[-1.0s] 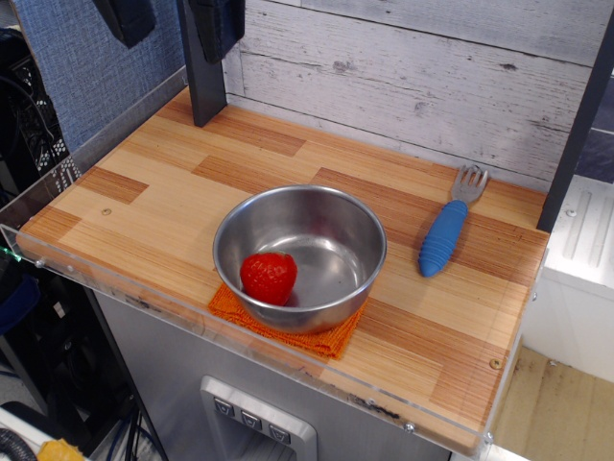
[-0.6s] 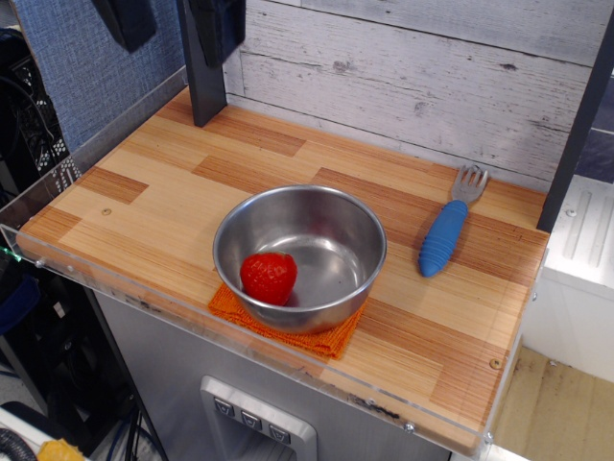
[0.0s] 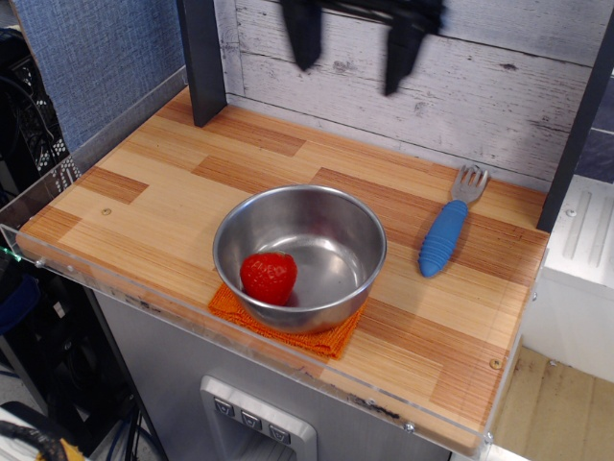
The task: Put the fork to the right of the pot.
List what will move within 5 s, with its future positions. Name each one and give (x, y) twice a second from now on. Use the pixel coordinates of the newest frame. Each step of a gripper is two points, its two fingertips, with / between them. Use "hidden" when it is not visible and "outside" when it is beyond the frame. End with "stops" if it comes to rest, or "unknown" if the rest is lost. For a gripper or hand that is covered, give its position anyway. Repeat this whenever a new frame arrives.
blue-handled fork: (451, 222) (451, 222) (451, 222) (451, 222) (451, 222) (451, 224) (452, 228) (444, 128) (347, 29) (200, 74) (137, 130)
red toy strawberry: (269, 279) (269, 279) (269, 279) (269, 279) (269, 279) (269, 279) (269, 279) (278, 277) (258, 269) stops
black robot gripper: (306, 67)/(390, 92) (354, 123)/(437, 140) (403, 180)/(484, 188) (397, 242)/(473, 254) (396, 269)/(470, 282) (406, 270)/(464, 280) (412, 274)/(453, 281) (400, 178)/(448, 182) (305, 77)/(351, 74) (140, 112)/(175, 119) (75, 163)/(106, 170)

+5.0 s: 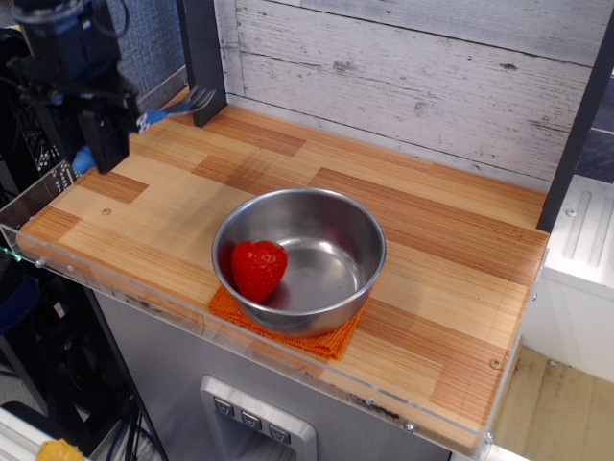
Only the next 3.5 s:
blue-handled fork: (137, 130) (101, 159) (106, 186) (120, 182) (134, 188) stops
black robot gripper: (75, 163)/(106, 170) (51, 198)/(84, 202) (55, 220)/(89, 225) (63, 208)/(98, 217) (66, 200)/(115, 216) (45, 141)/(106, 152) (102, 81)/(161, 88) (193, 67)/(249, 86)

